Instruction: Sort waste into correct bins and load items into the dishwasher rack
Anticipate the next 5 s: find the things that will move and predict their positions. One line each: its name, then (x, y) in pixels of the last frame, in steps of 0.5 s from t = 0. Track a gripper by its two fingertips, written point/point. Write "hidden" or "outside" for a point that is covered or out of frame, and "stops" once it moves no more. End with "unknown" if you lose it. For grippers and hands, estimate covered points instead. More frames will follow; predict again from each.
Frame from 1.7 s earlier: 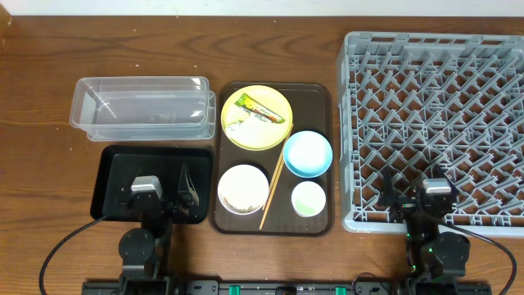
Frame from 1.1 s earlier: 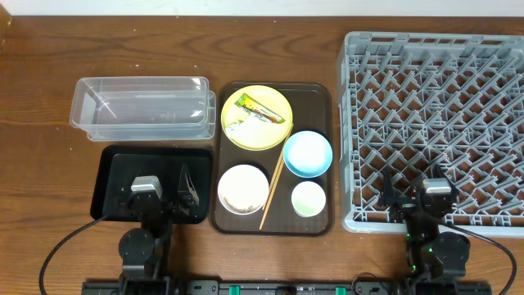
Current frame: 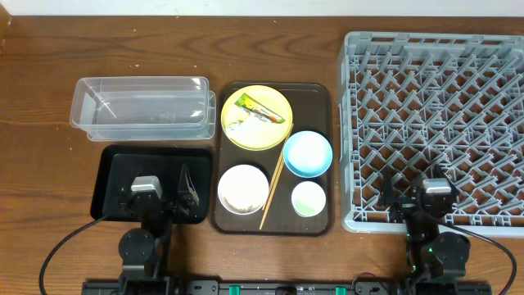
robot's left gripper: (143, 171)/(184, 166) (143, 171)/(184, 166) (142, 174)/(183, 168) (143, 171)/(186, 164) (148, 171)/(190, 165) (158, 128)/(199, 125) (212, 112)/(245, 126) (227, 118)/(252, 132) (235, 129)/(243, 134) (236, 120)/(239, 121) (184, 90)/(188, 91)

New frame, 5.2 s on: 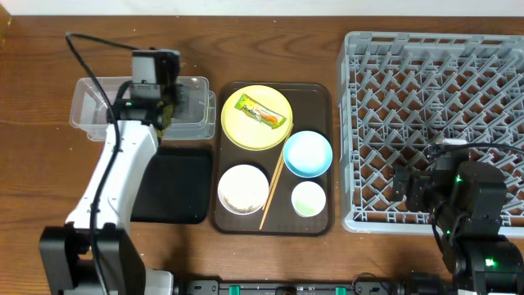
green and orange snack wrapper: (260, 111) (260, 111) (260, 111) (260, 111) (260, 111) (260, 109) (238, 109) (211, 108) (184, 107) (178, 107) (178, 107)
robot's left gripper: (158, 94)/(175, 95) (191, 102)/(217, 98) (241, 119)/(264, 107) (249, 123)/(268, 109) (258, 117)/(262, 113) (258, 113)/(259, 113) (208, 84)/(209, 84) (167, 92)/(167, 92) (157, 102)/(170, 90) (193, 124)/(211, 119) (239, 167)/(259, 168)

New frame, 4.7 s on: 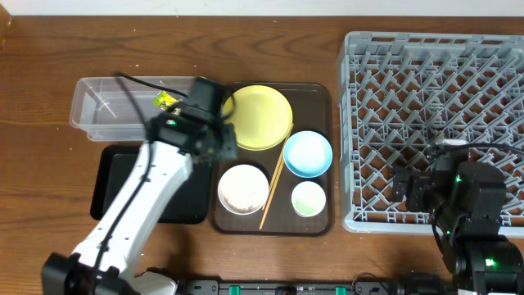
white bowl: (243, 189) (243, 189) (243, 189) (243, 189) (238, 184) (215, 171) (192, 169) (183, 165) (176, 159) (170, 157) (164, 154)
leftover rice: (243, 191) (243, 191) (243, 191) (243, 190) (238, 186) (215, 173) (188, 172) (173, 185) (168, 191) stops
robot's left gripper: (213, 149)/(233, 147) (250, 175)/(269, 179) (257, 189)/(273, 193) (263, 194)/(270, 196) (261, 197)/(262, 198) (235, 171)/(236, 171) (204, 164)/(204, 164) (179, 154)/(179, 153) (175, 143)/(174, 142) (165, 143)/(164, 143) (154, 144)/(153, 143)

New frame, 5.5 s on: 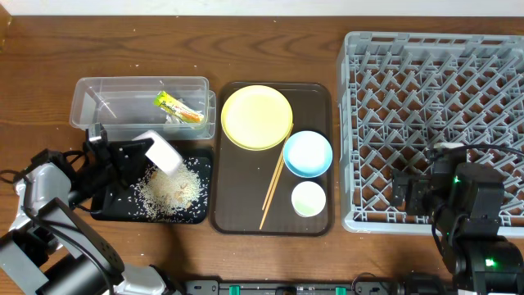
white bowl: (160, 152) (160, 154) (185, 159) (231, 178) (234, 181) (237, 184) (240, 188) stops
white cup: (309, 199) (309, 199) (309, 199) (309, 199) (309, 199) (309, 199) (309, 199) (303, 177) (297, 154) (308, 121) (331, 144)
robot's left gripper: (153, 142)/(152, 142) (152, 143)/(152, 142) (189, 149)/(189, 149) (249, 181)/(250, 181) (257, 192)/(263, 194) (258, 166)/(279, 173) (276, 181)/(297, 191) (289, 198)/(291, 199) (286, 164)/(286, 164) (300, 125)/(300, 125) (322, 150)/(323, 150)
robot's right gripper: (392, 172)/(440, 173) (392, 173)/(440, 174) (392, 173)/(440, 174) (392, 173)/(440, 174) (392, 173)/(440, 174) (392, 173)/(440, 174) (392, 174)/(439, 175) (392, 177)/(439, 178) (392, 158)/(439, 159) (341, 176)/(368, 152) (331, 169)/(343, 132)

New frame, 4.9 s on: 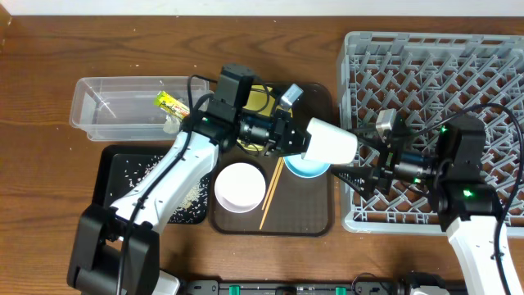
white cup: (330, 143) (335, 148) (335, 147) (354, 137) (386, 135) (426, 165) (436, 173) (431, 176) (421, 180) stops
robot's left gripper: (321, 147)/(321, 147) (325, 153)/(325, 153) (325, 153)/(325, 152) (286, 147)/(298, 144) (199, 138)/(215, 134) (180, 143)/(196, 138) (180, 144)/(196, 139) (179, 145)/(196, 140) (179, 147)/(196, 141) (177, 153)/(198, 146) (195, 159)/(217, 154)
robot's right gripper: (332, 169)/(345, 134) (333, 170)/(338, 138) (334, 166)/(338, 142) (339, 145)/(351, 129) (380, 143)/(404, 138) (422, 170)/(450, 175) (427, 171)/(454, 178) (421, 171)/(446, 179) (412, 179)/(436, 186) (413, 157)/(444, 167) (413, 153)/(445, 162)

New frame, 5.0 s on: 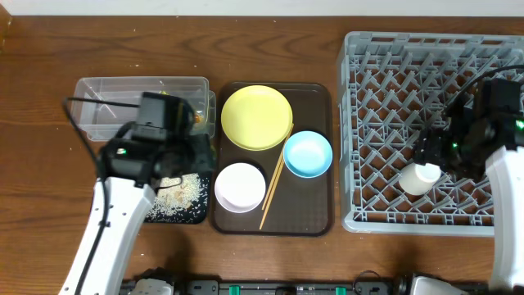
light blue bowl: (308, 154) (308, 154) (308, 154) (308, 154) (306, 154) (303, 153) (308, 141) (341, 100) (385, 60) (411, 43) (408, 48)
robot's left gripper: (195, 159)/(217, 154) (228, 174)/(250, 176) (177, 164)/(206, 157) (147, 174)/(174, 158) stops
robot's right gripper: (413, 153)/(445, 162) (402, 145)/(432, 150) (335, 133)/(367, 121) (306, 139)/(330, 123) (307, 144)/(325, 132) (317, 142)/(318, 141) (322, 132)/(322, 132) (377, 90)/(377, 90) (433, 49)/(433, 49) (437, 36)/(437, 36) (426, 45)/(426, 45)

